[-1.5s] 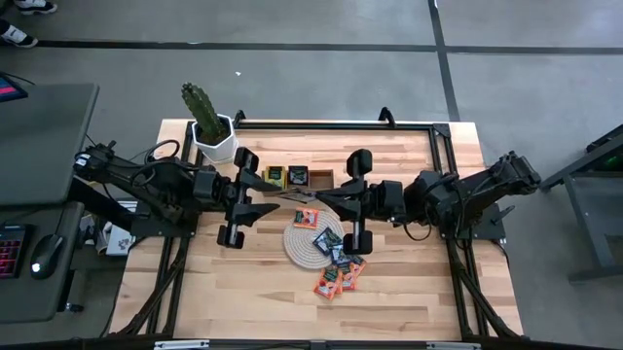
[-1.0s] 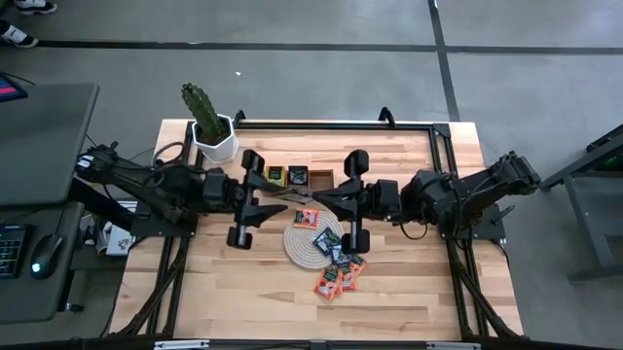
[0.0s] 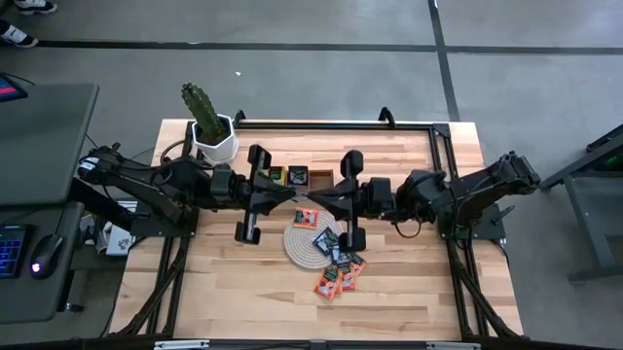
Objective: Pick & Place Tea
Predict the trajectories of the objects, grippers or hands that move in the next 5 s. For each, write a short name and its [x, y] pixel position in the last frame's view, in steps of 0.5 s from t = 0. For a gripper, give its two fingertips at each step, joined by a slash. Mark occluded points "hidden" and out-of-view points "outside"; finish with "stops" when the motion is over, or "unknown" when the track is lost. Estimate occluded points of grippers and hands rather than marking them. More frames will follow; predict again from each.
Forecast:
dark blue tea bag: [297, 195] [300, 183] [303, 171] [307, 159] [298, 164] [298, 167] [297, 171] [297, 174] stops
robot's left gripper: [294, 191]/[294, 191] [299, 189]/[299, 189] [297, 177]/[297, 177] [309, 159]/[309, 159] [301, 163]/[301, 163] [305, 174]/[305, 174] [302, 170]/[302, 170] [299, 166]/[300, 169] [306, 162]/[306, 169] [307, 203]/[305, 208] [306, 226]/[305, 232]
robot's right gripper: [309, 195]/[309, 195] [307, 197]/[308, 187] [341, 176]/[349, 156] [371, 180]/[379, 164] [372, 187]/[378, 170] [372, 181]/[379, 165] [371, 179]/[379, 163] [371, 178]/[380, 162] [366, 189]/[373, 175] [350, 222]/[355, 209] [338, 238]/[341, 226]

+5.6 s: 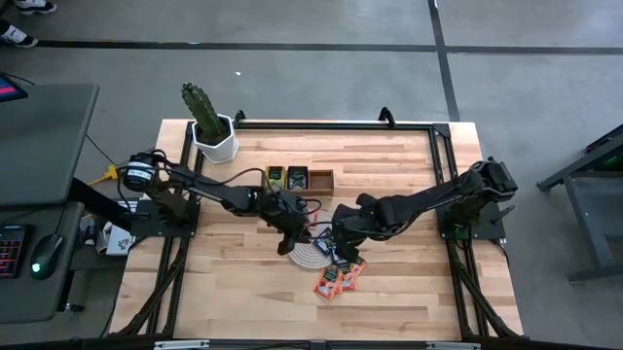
robot's left gripper: [311, 237]/[311, 242] [311, 237]/[310, 243] [311, 236]/[310, 242] [310, 235]/[309, 240] [310, 234]/[309, 239] [309, 237]/[309, 242] [314, 233]/[316, 241] [316, 231]/[319, 239] [321, 237]/[324, 244] stops
robot's right gripper: [344, 233]/[347, 227] [327, 246]/[327, 246] [327, 250]/[327, 250] [324, 248]/[324, 248] [328, 254]/[328, 254] stops

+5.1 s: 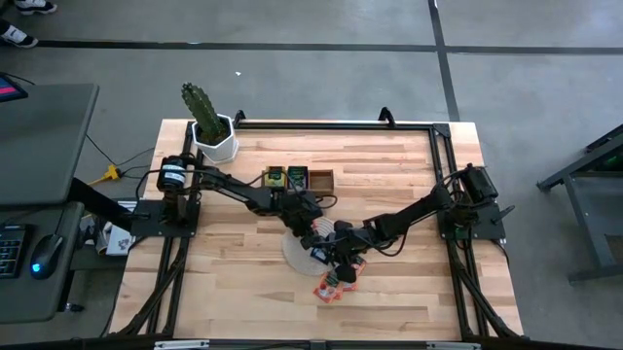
dark blue tea bag: [324, 250] [325, 249] [325, 248] [326, 248] [327, 247] [327, 246] [327, 246] [327, 246] [327, 246] [324, 233] [316, 203]
robot's left gripper: [318, 241]/[322, 248] [323, 239]/[327, 246] [319, 240]/[323, 248] [320, 240]/[324, 248] [321, 240]/[326, 247] [323, 240]/[325, 244] [324, 240]/[324, 240] [324, 240]/[324, 240] [324, 239]/[324, 239] [327, 234]/[327, 234] [320, 197]/[320, 197]
robot's right gripper: [329, 258]/[329, 258] [329, 258]/[329, 258] [328, 258]/[328, 258] [326, 257]/[326, 257] [325, 257]/[325, 257] [324, 257]/[324, 257] [324, 258]/[324, 258] [324, 259]/[324, 259] [332, 256]/[332, 254] [362, 245]/[363, 244] [369, 239]/[369, 238]

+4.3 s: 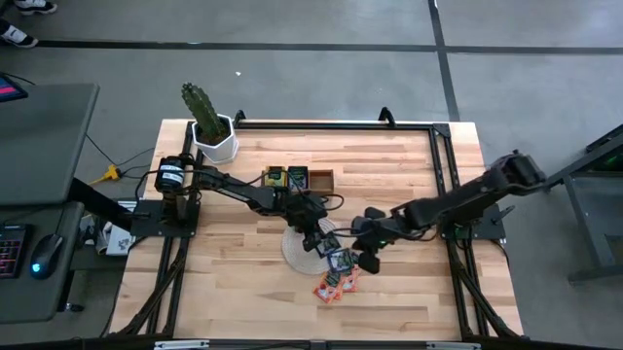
dark blue tea bag: [327, 245] [319, 215] [311, 185] [300, 168] [296, 167] [297, 167] [299, 171] [301, 176] stops
robot's left gripper: [326, 238]/[326, 238] [322, 216]/[322, 216] [307, 174]/[307, 174] [296, 167]/[296, 167] [290, 168]/[290, 168] [294, 168]/[294, 168] [296, 170]/[296, 170] [299, 174]/[299, 174] [300, 171]/[302, 175] [300, 168]/[303, 175] [297, 163]/[302, 169]
robot's right gripper: [353, 249]/[353, 248] [369, 239]/[369, 238] [369, 239]/[369, 239] [368, 237]/[368, 237] [365, 235]/[366, 235] stops

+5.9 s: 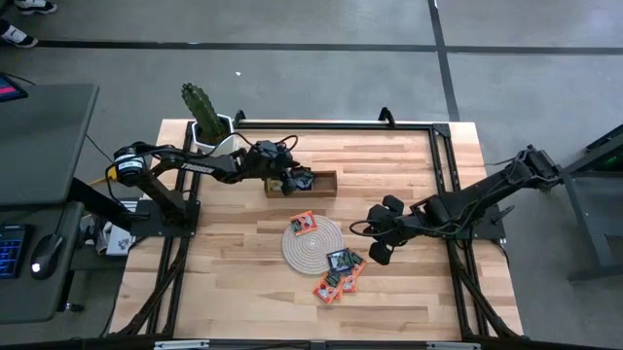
robot's left gripper: [300, 164]/[304, 172] [301, 167]/[305, 174] [302, 168]/[303, 170] [304, 167]/[304, 167] [302, 167]/[302, 167] [295, 169]/[295, 169] [298, 168]/[298, 168] [298, 171]/[298, 171] [296, 168]/[300, 173] [306, 163]/[309, 172] [311, 206]/[311, 213]
robot's right gripper: [364, 233]/[364, 232] [364, 232]/[364, 232] [364, 232]/[364, 232] [364, 232]/[364, 232] [364, 232]/[364, 232] [364, 232]/[364, 231] [364, 231]/[364, 230] [364, 231]/[364, 230] [364, 231]/[364, 230] [363, 234]/[363, 233] [357, 246]/[357, 246]

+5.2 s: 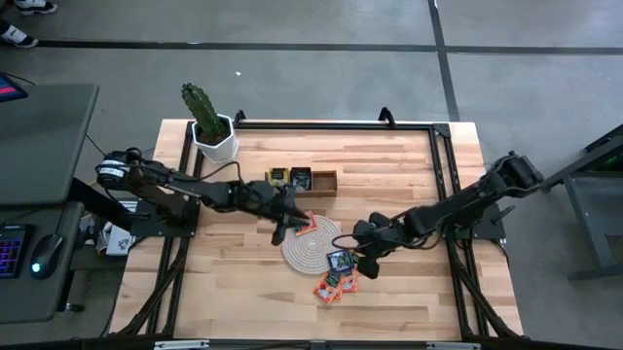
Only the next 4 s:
robot's left gripper: [310, 220]/[310, 224] [307, 242]/[307, 242] [322, 255]/[322, 255] [333, 258]/[333, 258] [332, 261]/[332, 261] [330, 260]/[330, 260] [333, 254]/[333, 254] [341, 256]/[341, 256] [337, 260]/[337, 260]
robot's right gripper: [355, 251]/[355, 251] [359, 252]/[359, 252] [363, 247]/[363, 247] [364, 244]/[364, 244] [364, 244]/[364, 244] [363, 248]/[364, 247] [364, 250]/[368, 246] stops

